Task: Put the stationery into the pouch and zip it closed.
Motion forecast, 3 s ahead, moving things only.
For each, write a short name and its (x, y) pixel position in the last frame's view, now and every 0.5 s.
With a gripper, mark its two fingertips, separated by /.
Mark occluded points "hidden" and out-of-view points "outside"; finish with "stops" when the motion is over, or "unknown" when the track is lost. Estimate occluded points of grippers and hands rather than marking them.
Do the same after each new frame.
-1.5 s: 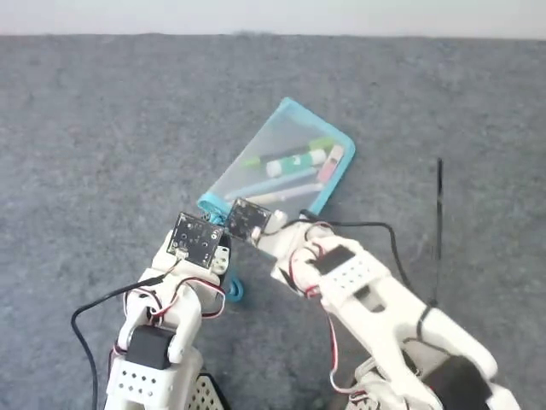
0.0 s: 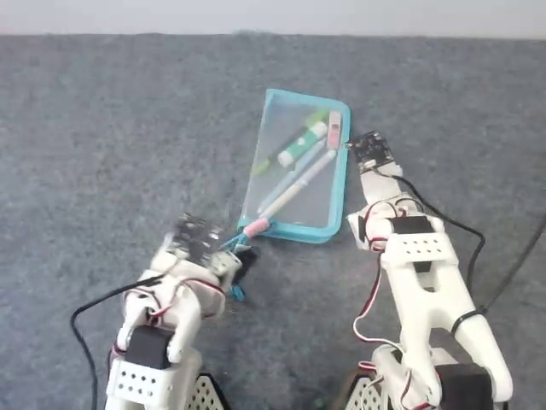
left gripper: (203, 237)/(258, 250) (164, 196)/(224, 198) (158, 192)/(218, 193) (159, 193)/(218, 194) (158, 207)/(220, 207) (154, 261)/(229, 258) (154, 261)/(229, 259)
right gripper: (362, 214)/(367, 212) (371, 201)/(377, 200) (377, 181)/(383, 182) (382, 168)/(389, 169) (409, 179)/(416, 179) (414, 246)/(420, 246) (413, 270)/(419, 270)

